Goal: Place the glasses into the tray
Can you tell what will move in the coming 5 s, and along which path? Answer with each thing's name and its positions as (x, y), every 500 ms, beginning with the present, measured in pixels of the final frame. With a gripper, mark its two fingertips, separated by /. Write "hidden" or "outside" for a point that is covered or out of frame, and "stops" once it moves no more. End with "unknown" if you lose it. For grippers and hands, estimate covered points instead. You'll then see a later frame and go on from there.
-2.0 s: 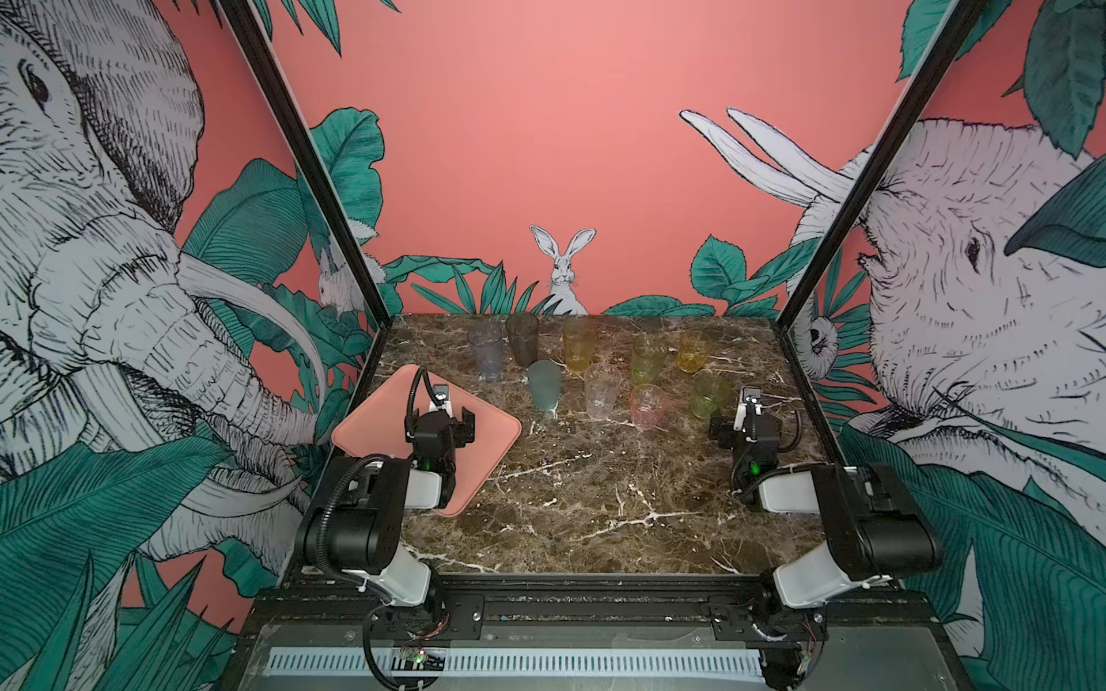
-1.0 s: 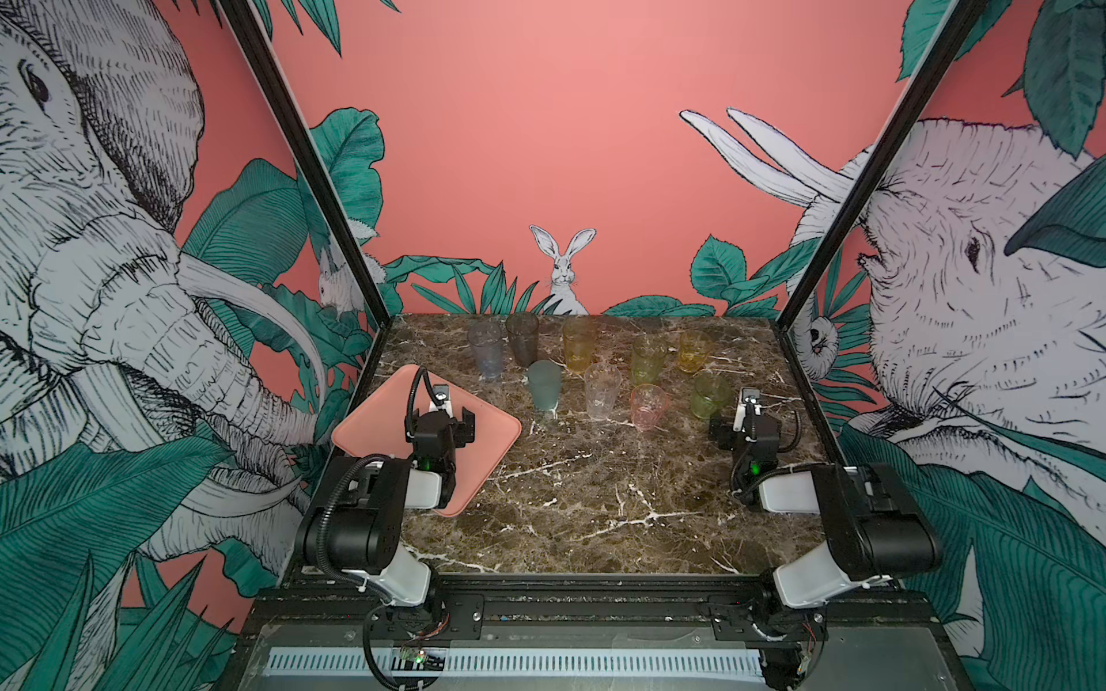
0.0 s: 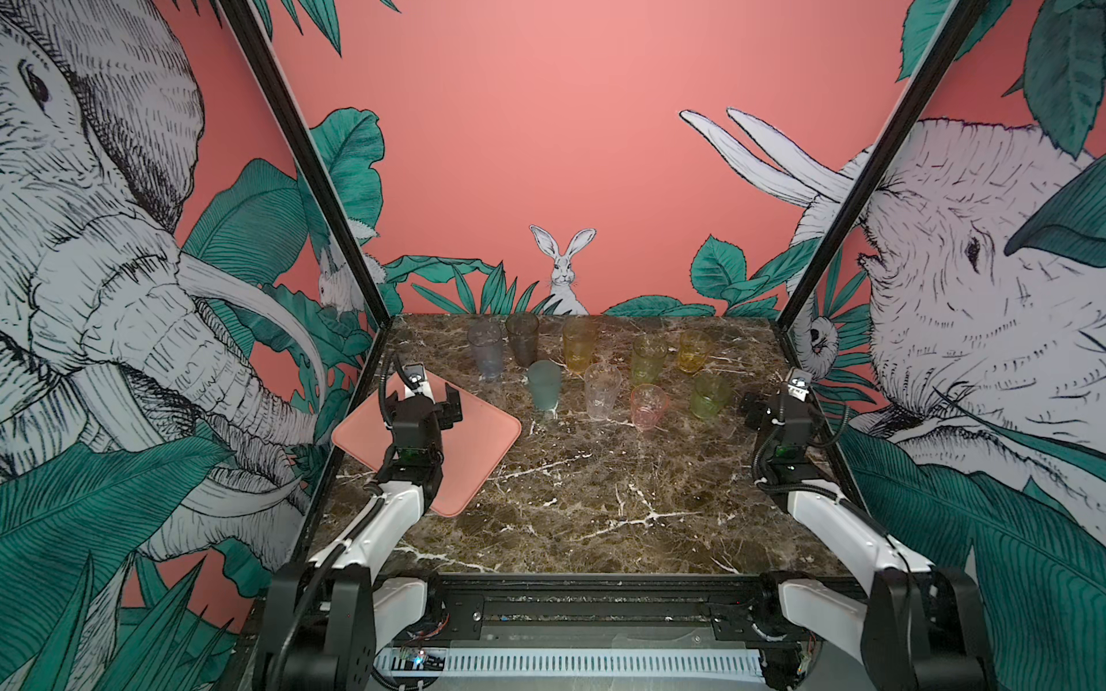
robot's left gripper: (399, 393)/(446, 386) (403, 405)/(451, 392) (418, 444)/(464, 431) (402, 436)/(450, 422) (382, 427)/(434, 412) (375, 431)/(429, 415) (375, 432)/(429, 416) stops
robot's right gripper: (757, 388)/(803, 406) (739, 380)/(779, 399) (655, 406)/(687, 421) (559, 419)/(597, 420) (501, 423)/(544, 419) (483, 442)/(523, 439) (479, 449)/(516, 447) (478, 455)/(514, 453) (484, 460)/(518, 457) stops

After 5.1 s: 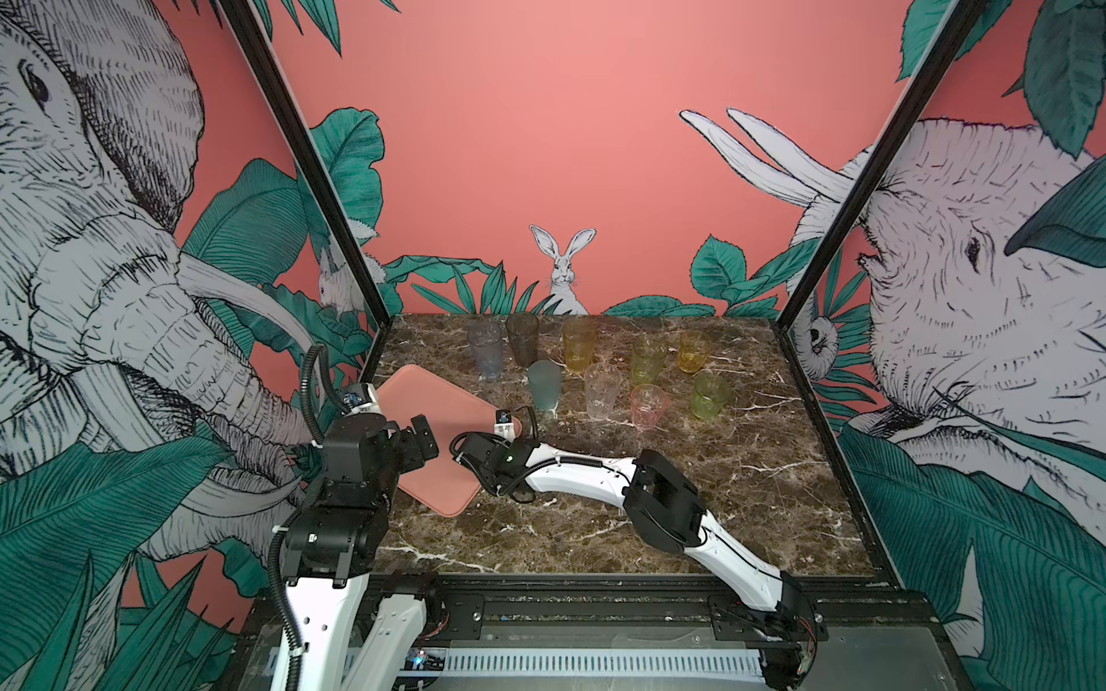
pink tray: (429, 437) (436, 439) (452, 444) (467, 455) (477, 473) (503, 486) (547, 490) (582, 489) (598, 489) stops
robot's left gripper: (367, 435)/(422, 418) (368, 435)/(423, 418) (369, 435)/(423, 418) (369, 435)/(423, 418) (370, 436)/(423, 419) (371, 436)/(424, 419) (378, 433)/(430, 417) (384, 430)/(434, 413) (386, 428)/(435, 412) stops
robot's right gripper: (493, 462)/(516, 461) (500, 461)/(515, 461) (523, 460)/(534, 460) (547, 466)/(555, 466) (562, 468)/(565, 468) (588, 473)/(590, 473) (632, 477)/(633, 477) (667, 477)/(668, 477) (682, 473)/(683, 473) stops

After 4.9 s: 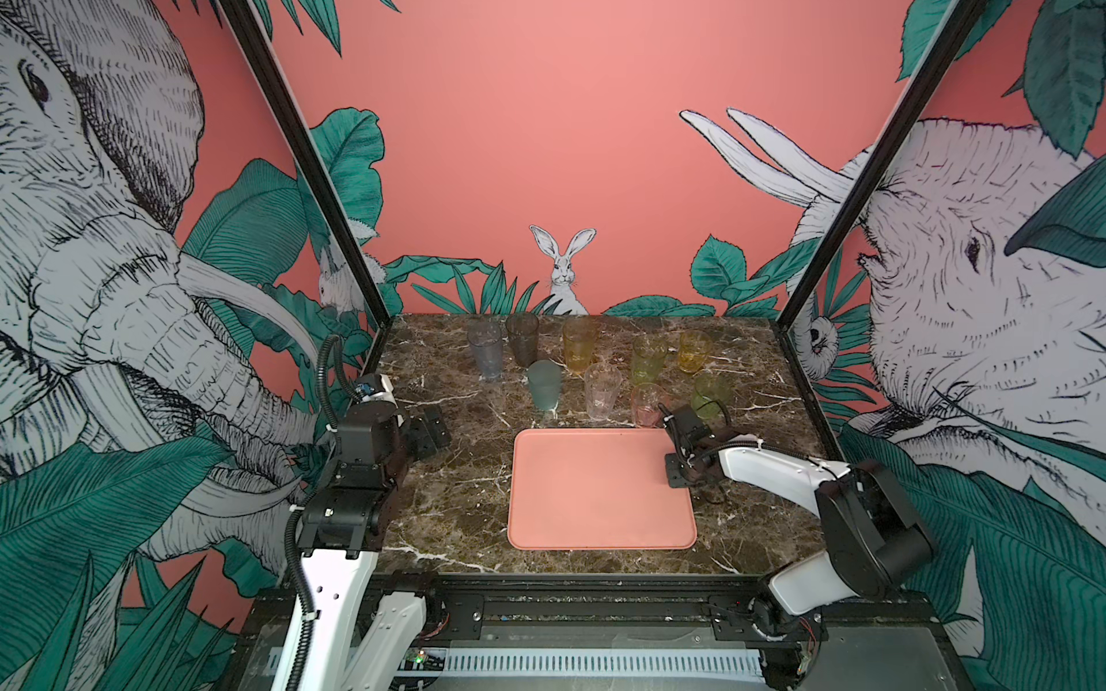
robot's left gripper: (391, 426)/(439, 409) (400, 425)/(445, 409) (414, 414)/(459, 399) (425, 402)/(468, 388) (441, 378)/(479, 365) (449, 351)/(479, 341) (457, 343)/(477, 338) (461, 339)/(474, 335) (465, 342)/(475, 340) stops
robot's right gripper: (682, 476)/(685, 476) (679, 470)/(698, 469) (671, 432)/(700, 431) (651, 396)/(685, 392) (643, 408)/(677, 401) (645, 411)/(677, 406) (641, 412)/(673, 408) stops

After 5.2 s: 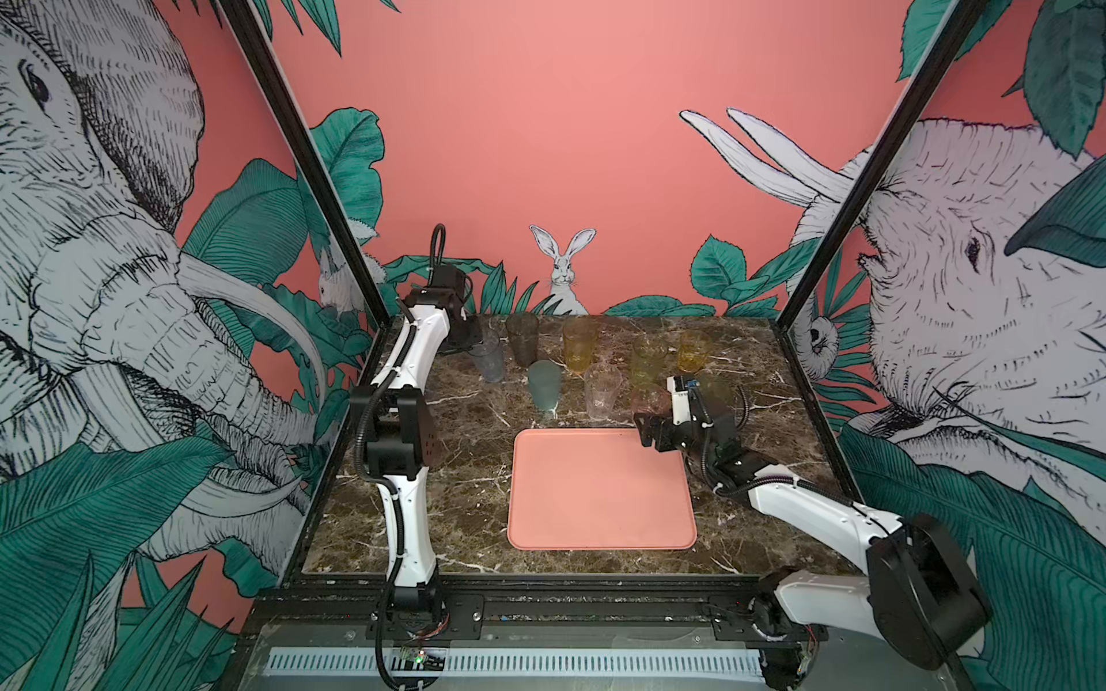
tall pale blue glass: (487, 352) (487, 371) (501, 398) (519, 425) (529, 434) stops
robot's left gripper: (467, 346)/(469, 345) (457, 352)/(459, 352) (481, 386)/(484, 386) (495, 418)/(498, 418) (513, 422)/(515, 422) (516, 421)/(518, 422) (518, 419)/(521, 419) (515, 418)/(526, 419) (512, 414)/(532, 415) (510, 393)/(533, 394) (503, 364)/(530, 365)

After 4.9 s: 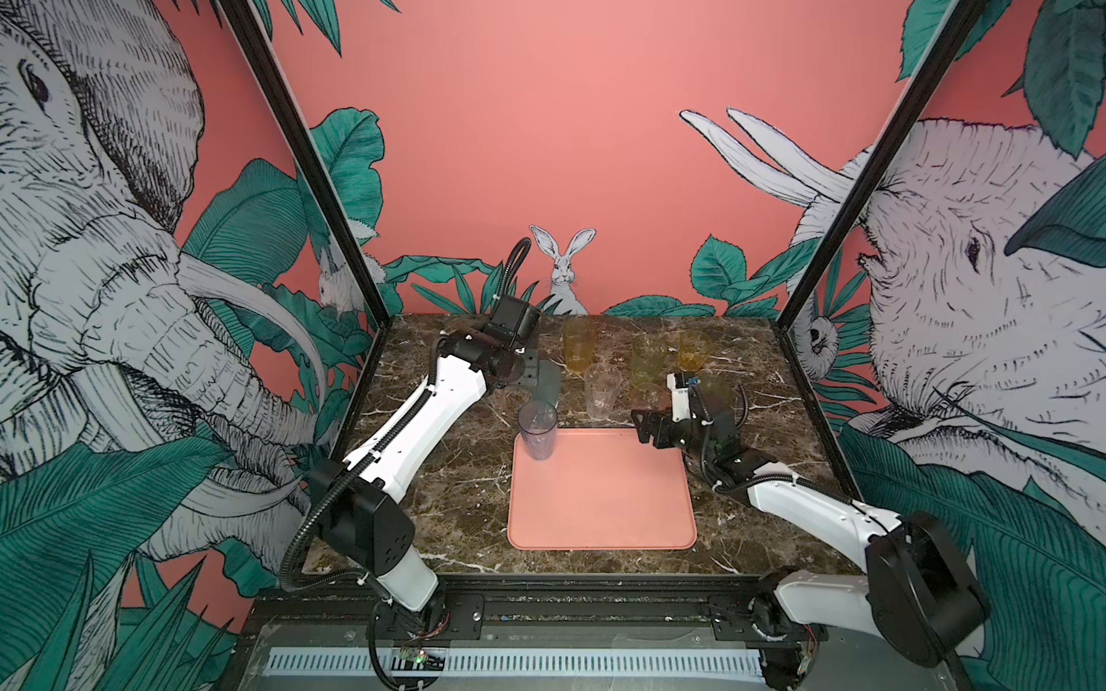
robot's left gripper: (504, 369)/(531, 370) (487, 350)/(514, 347) (484, 330)/(512, 326) (485, 319)/(518, 315) (491, 317)/(522, 312) (490, 324)/(516, 317) (497, 329)/(512, 324) (501, 325)/(509, 323) (505, 327)/(508, 326) (500, 333)/(503, 333) (479, 324)/(482, 324)

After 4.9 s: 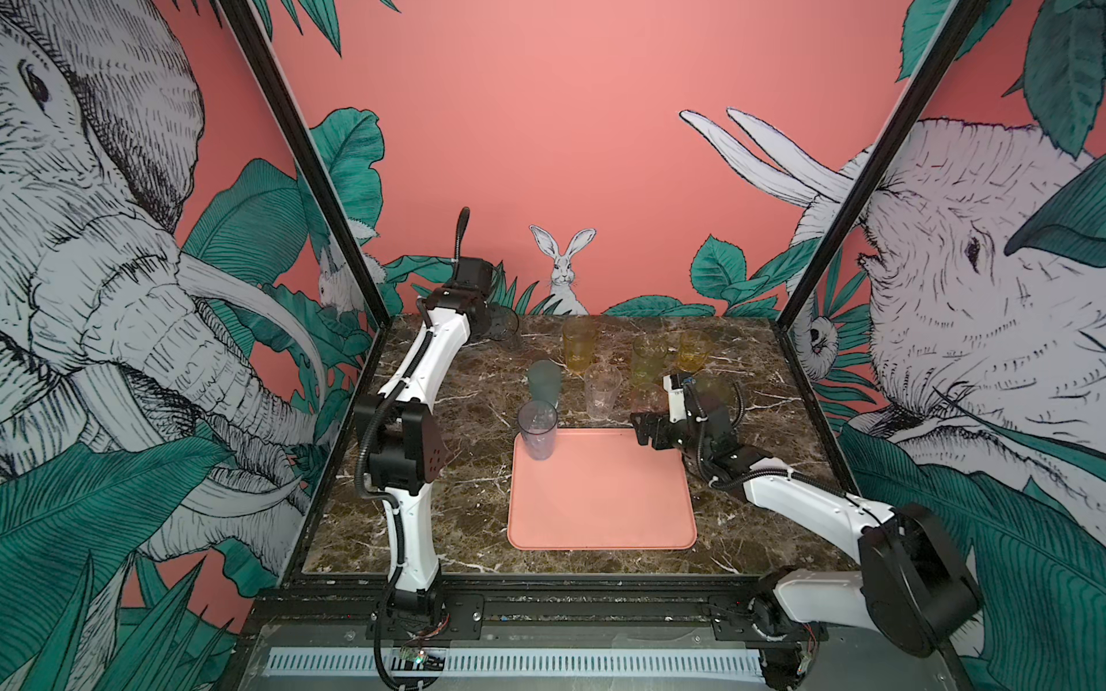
tall dark grey glass: (506, 332) (484, 351) (467, 401) (483, 445) (499, 465) (517, 469) (530, 467) stops
robot's left gripper: (485, 328)/(488, 327) (459, 348)/(463, 348) (438, 400)/(442, 400) (453, 446)/(457, 446) (475, 457)/(478, 458) (495, 463)/(499, 463) (510, 459)/(513, 460) stops

